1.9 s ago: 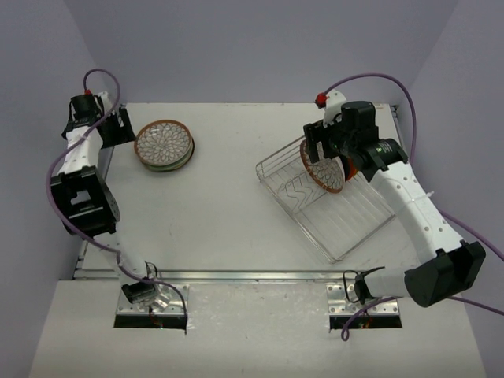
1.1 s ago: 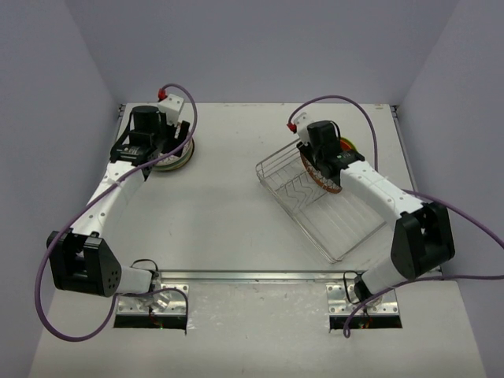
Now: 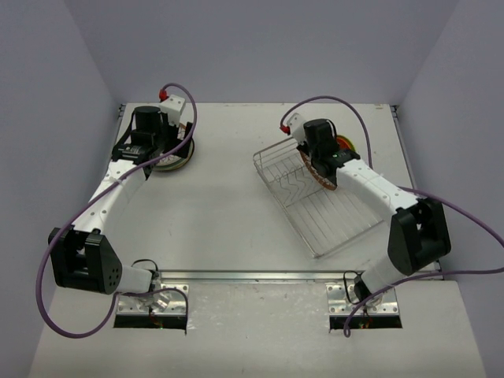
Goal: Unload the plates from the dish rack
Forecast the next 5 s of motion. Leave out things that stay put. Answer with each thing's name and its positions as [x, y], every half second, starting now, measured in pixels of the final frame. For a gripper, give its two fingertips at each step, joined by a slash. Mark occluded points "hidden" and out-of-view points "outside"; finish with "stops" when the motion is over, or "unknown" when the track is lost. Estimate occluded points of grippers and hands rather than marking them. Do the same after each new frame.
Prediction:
flower-patterned plate with brown rim: [318, 162] hidden [304, 128] [269, 164] [259, 169] [261, 169] [188, 138] [159, 135] [162, 140] stops
robot's left gripper: [159, 133]/[186, 144] [160, 133]/[187, 144] [174, 129]/[199, 140] [209, 135]/[223, 143] [236, 156]/[244, 162] [244, 166]/[244, 166] [181, 139]/[181, 139] [144, 144]/[145, 143] [146, 150]/[150, 146] [127, 147]/[146, 139] [121, 115]/[153, 121]
robot's right gripper: [324, 146]/[325, 145] [317, 135]/[318, 134] [320, 114]/[321, 113] [283, 145]/[284, 144] [273, 152]/[274, 152] [274, 151]/[275, 151] [275, 141]/[298, 134] [285, 147]/[309, 137] [285, 149]/[309, 139] [290, 146]/[315, 137] [314, 156]/[332, 147]

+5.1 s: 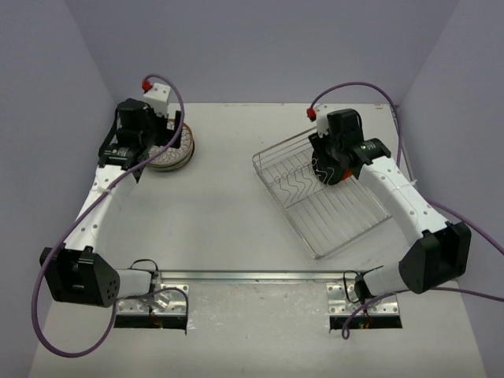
black plate: [328, 163] [328, 163] [328, 162] [329, 161] [325, 136] [291, 143] [261, 163] [242, 174] [223, 184] [219, 192] [218, 193]
robot's left gripper: [148, 121]/[178, 131] [174, 131]/[201, 145] [176, 132]/[203, 146] [176, 132]/[203, 146] [190, 124]/[217, 140] [237, 140]/[247, 151] [247, 154]/[249, 155] [219, 153]/[219, 153] [209, 182]/[209, 182] [203, 189]/[206, 190] [196, 181]/[208, 184]
robot's right gripper: [324, 157]/[337, 151] [340, 157]/[350, 153] [339, 156]/[343, 154] [341, 157]/[341, 157] [353, 120]/[353, 120] [304, 146]/[304, 146] [283, 157]/[283, 157] [277, 157]/[293, 150] [304, 150]/[323, 149] [318, 152]/[336, 152] [331, 151]/[343, 150]

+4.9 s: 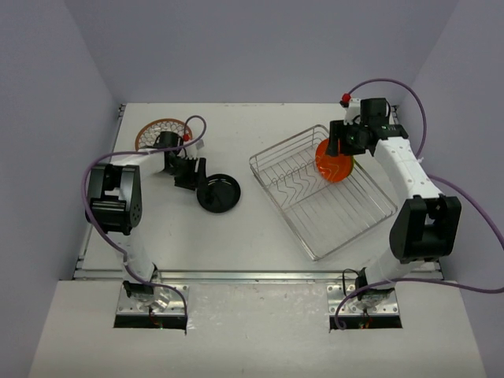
orange plate: [334, 161] [335, 159] [336, 158] [336, 158] [337, 155] [320, 137] [274, 167] [256, 179] [233, 169] [222, 179] [218, 188]
robot's left gripper: [198, 189]/[208, 190] [200, 160]/[214, 167] [202, 161]/[217, 169] [203, 160]/[217, 168] [202, 158]/[218, 167] [205, 151]/[223, 162] [223, 139]/[235, 151] [242, 158]/[247, 164] [227, 160]/[227, 160] [208, 172]/[208, 172] [201, 178]/[206, 178]
robot's right gripper: [328, 152]/[342, 151] [335, 148]/[346, 146] [339, 148]/[349, 145] [344, 148]/[348, 147] [347, 149]/[347, 149] [350, 110]/[350, 110] [288, 160]/[288, 160] [272, 166]/[272, 166] [270, 167]/[290, 153] [303, 154]/[326, 146] [306, 157]/[330, 150]

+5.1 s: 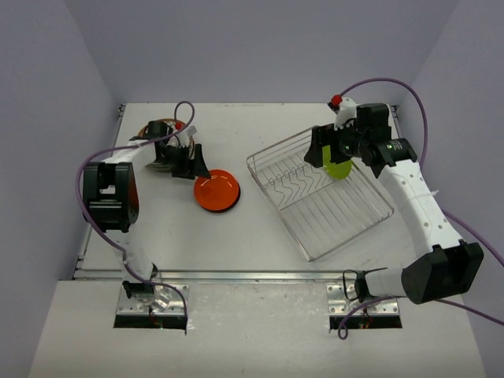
lime green plate: [335, 158] [335, 158] [335, 158] [335, 158] [337, 150] [329, 134] [292, 144] [266, 170] [249, 173] [224, 179] [217, 189]
robot's left gripper: [197, 177]/[210, 177] [177, 125]/[203, 138] [177, 139]/[203, 152] [178, 140]/[204, 154] [178, 141]/[204, 154] [183, 135]/[208, 148] [224, 142]/[236, 155] [242, 163]/[247, 170] [218, 161]/[218, 161] [202, 177]/[202, 177] [198, 185]/[201, 185]
robot's right gripper: [306, 157]/[330, 151] [316, 155]/[342, 150] [336, 150]/[360, 145] [337, 149]/[349, 145] [344, 148]/[344, 148] [359, 105]/[359, 105] [292, 152]/[292, 152] [281, 159]/[281, 159] [277, 159]/[295, 148] [298, 147]/[320, 141] [300, 149]/[323, 144]

